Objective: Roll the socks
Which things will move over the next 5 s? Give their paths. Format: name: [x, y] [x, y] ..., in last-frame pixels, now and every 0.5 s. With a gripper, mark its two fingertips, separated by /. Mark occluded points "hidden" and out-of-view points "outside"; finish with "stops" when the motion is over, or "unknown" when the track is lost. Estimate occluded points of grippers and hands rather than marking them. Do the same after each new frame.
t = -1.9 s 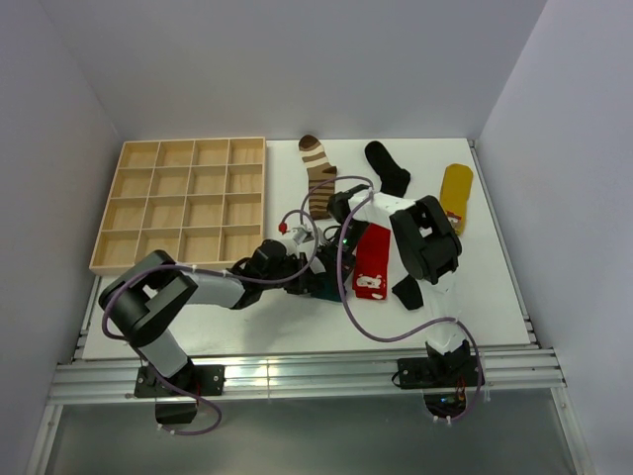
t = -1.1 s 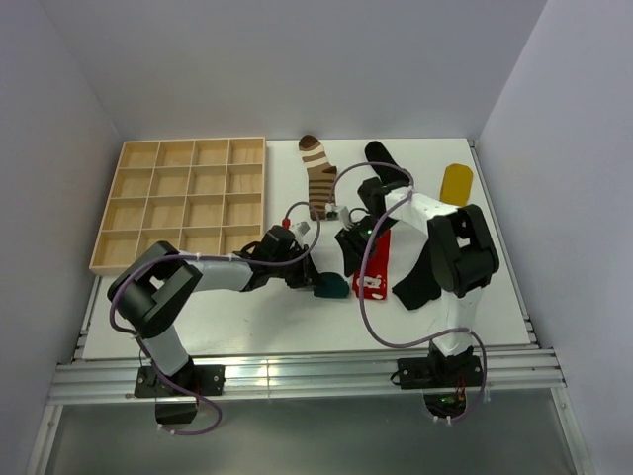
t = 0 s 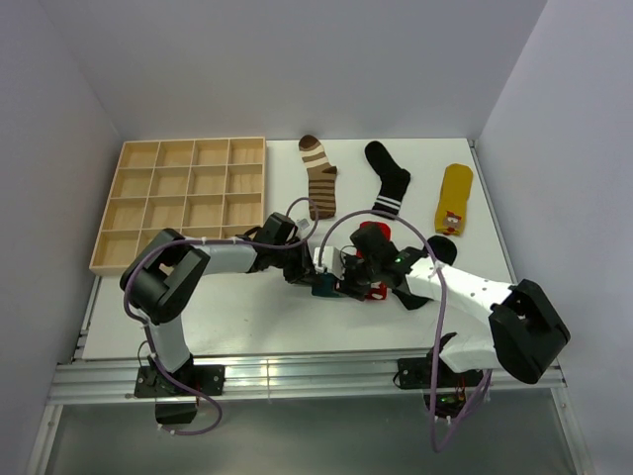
robot's left gripper: [322, 284]/[322, 284] [322, 284]/[322, 284] [322, 284]/[322, 284] [313, 282]/[323, 278] [283, 283]/[298, 279] [284, 279]/[304, 282] [289, 272]/[313, 280] [304, 279]/[327, 295] [327, 276]/[343, 302] [334, 277]/[344, 304] [335, 276]/[342, 300]
robot's right gripper: [340, 294]/[342, 275] [336, 300]/[336, 281] [336, 296]/[336, 282] [335, 292]/[335, 282] [336, 290]/[336, 282] [337, 287]/[337, 280] [345, 291]/[343, 285] stops

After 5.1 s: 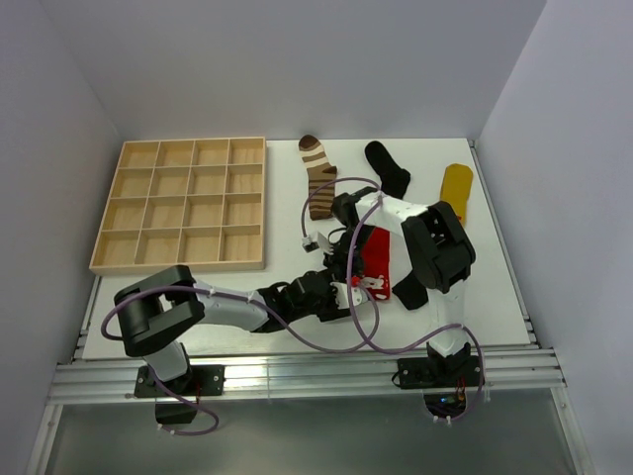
dark green sock: hidden hidden hidden hidden [339, 285] [321, 269] [291, 226] hidden hidden hidden hidden
robot's left gripper: [336, 278]/[343, 301] [332, 278]/[340, 300] [337, 284]/[342, 300] [340, 291]/[342, 295] [335, 289]/[338, 293] [322, 279]/[325, 282] [281, 226]/[285, 227] [161, 212]/[166, 208] [121, 231]/[125, 227] [113, 252]/[116, 247] [113, 258]/[116, 253]
robot's right gripper: [346, 294]/[346, 289] [347, 295]/[347, 290] [350, 296]/[350, 292] [350, 295]/[351, 291] [350, 270]/[352, 264] [356, 240]/[360, 233] [361, 223]/[366, 216] [359, 215]/[365, 209] [357, 215]/[363, 209] [354, 219]/[359, 213] [355, 221]/[360, 215]

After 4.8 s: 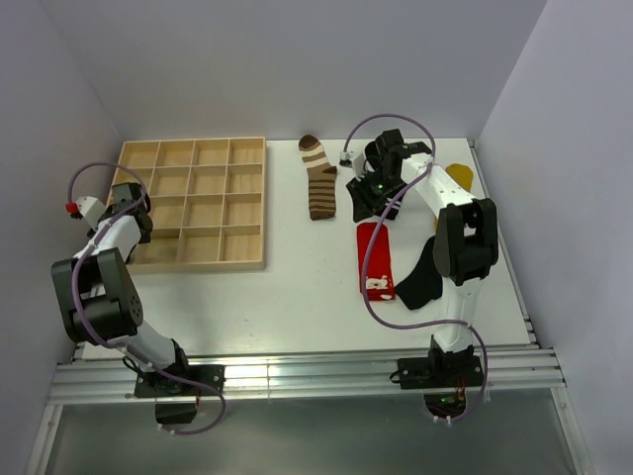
red sock with white motif: [375, 261] [375, 261] [375, 261] [375, 261] [375, 261] [375, 261] [375, 261] [364, 262] [335, 263] stops
robot's left gripper: [112, 254]/[115, 250] [117, 259]/[120, 255] [124, 254]/[127, 250] [128, 256]/[135, 245] [125, 255]/[136, 240] [118, 249]/[129, 233] [161, 194]/[176, 181] [205, 188]/[221, 178] [211, 189]/[227, 180] [232, 191]/[246, 184] [303, 246]/[306, 246]
robot's right gripper: [355, 220]/[360, 215] [355, 221]/[360, 215] [357, 223]/[362, 217] [358, 224]/[363, 218] [359, 225]/[364, 219] [360, 223]/[365, 218] [380, 251]/[386, 244] [376, 269]/[382, 263] [343, 265]/[348, 260] [372, 269]/[375, 266] [371, 279]/[371, 279]

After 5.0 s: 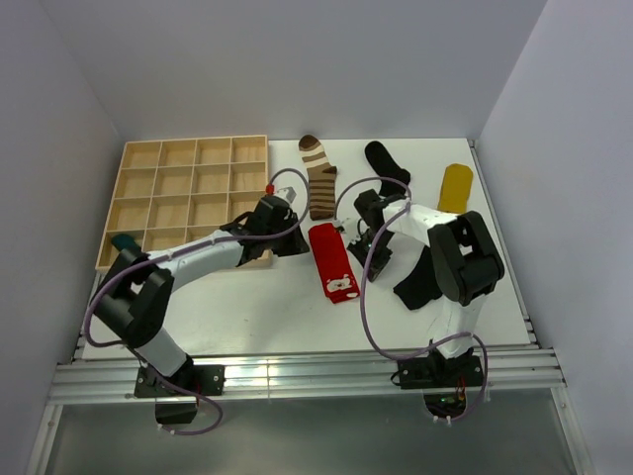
robot's left gripper: [305, 248]/[307, 248] [313, 262]/[314, 262] [320, 258]/[321, 258] [317, 246]/[321, 245] [266, 197]/[276, 193] [237, 177]/[251, 170] [241, 181]/[255, 175] [248, 189]/[261, 183] [252, 200]/[264, 195] [274, 228]/[277, 227] [304, 249]/[307, 249]
robot's right gripper: [370, 280]/[370, 280] [361, 293]/[361, 293] [348, 292]/[348, 292] [351, 274]/[351, 274] [358, 268]/[364, 260] [343, 291]/[346, 274] [340, 303]/[341, 285] [340, 310]/[340, 292] [340, 299]/[340, 296] [340, 288]/[340, 287] [343, 290]/[344, 290]

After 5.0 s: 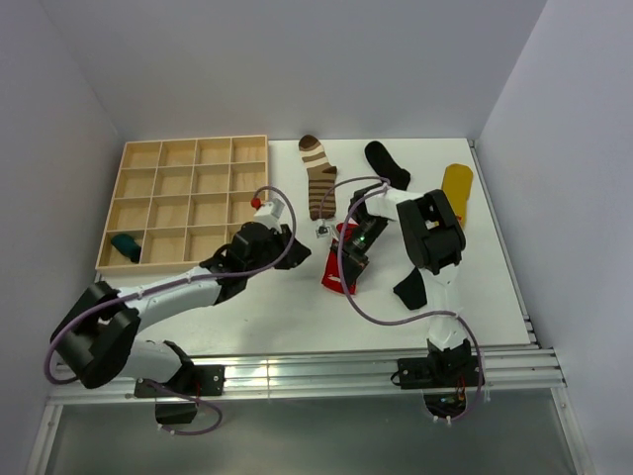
robot's left gripper: [306, 251]/[310, 251] [327, 271]/[335, 274] [332, 272]/[340, 277] [332, 269]/[341, 275] [333, 277]/[339, 280] [336, 284]/[336, 284] [331, 286]/[338, 286] [330, 276]/[339, 279] [333, 275]/[342, 280] [335, 277]/[341, 279] [337, 284]/[337, 284]

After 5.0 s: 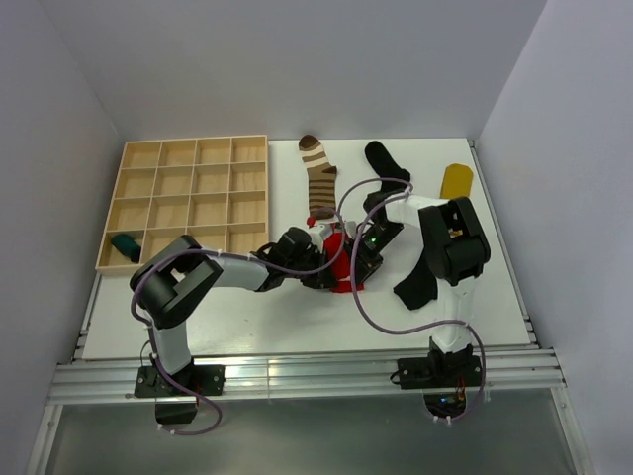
red sock with white motif: [342, 260] [333, 265] [328, 272] [325, 278] [325, 278] [323, 276] [322, 275] [325, 271] [330, 269] [335, 269] [337, 269]
robot's left gripper: [336, 285]/[337, 285] [323, 292]/[323, 292] [318, 302]/[318, 302] [315, 306]/[315, 306] [315, 306]/[315, 306] [314, 306]/[314, 306] [314, 306]/[314, 306] [314, 291]/[316, 290] [305, 280]/[309, 279] [320, 275]/[328, 277] [329, 287]/[336, 291]
robot's right gripper: [353, 287]/[356, 285] [360, 267]/[364, 261] [344, 295]/[346, 284] [335, 311]/[334, 299] [332, 323]/[330, 309] [330, 314]/[328, 300] [331, 308]/[331, 305] [333, 294]/[333, 292] [338, 296]/[338, 295] [341, 297]/[341, 297] [343, 296]/[344, 296]

